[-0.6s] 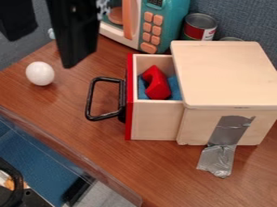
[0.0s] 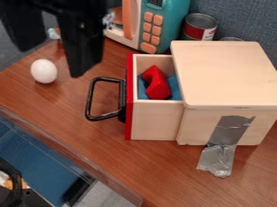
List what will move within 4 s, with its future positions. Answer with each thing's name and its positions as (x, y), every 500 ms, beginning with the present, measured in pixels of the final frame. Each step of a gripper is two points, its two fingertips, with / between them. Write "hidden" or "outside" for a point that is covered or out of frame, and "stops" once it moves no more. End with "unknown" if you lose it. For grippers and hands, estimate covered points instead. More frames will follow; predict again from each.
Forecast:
black robot gripper: (24, 49)/(76, 76) (28, 45)/(72, 63) (32, 40)/(68, 50) (41, 37)/(72, 44) (54, 34)/(82, 44) (68, 40)/(94, 49) (81, 55)/(105, 64) (88, 61)/(111, 69) (90, 55)/(114, 63)

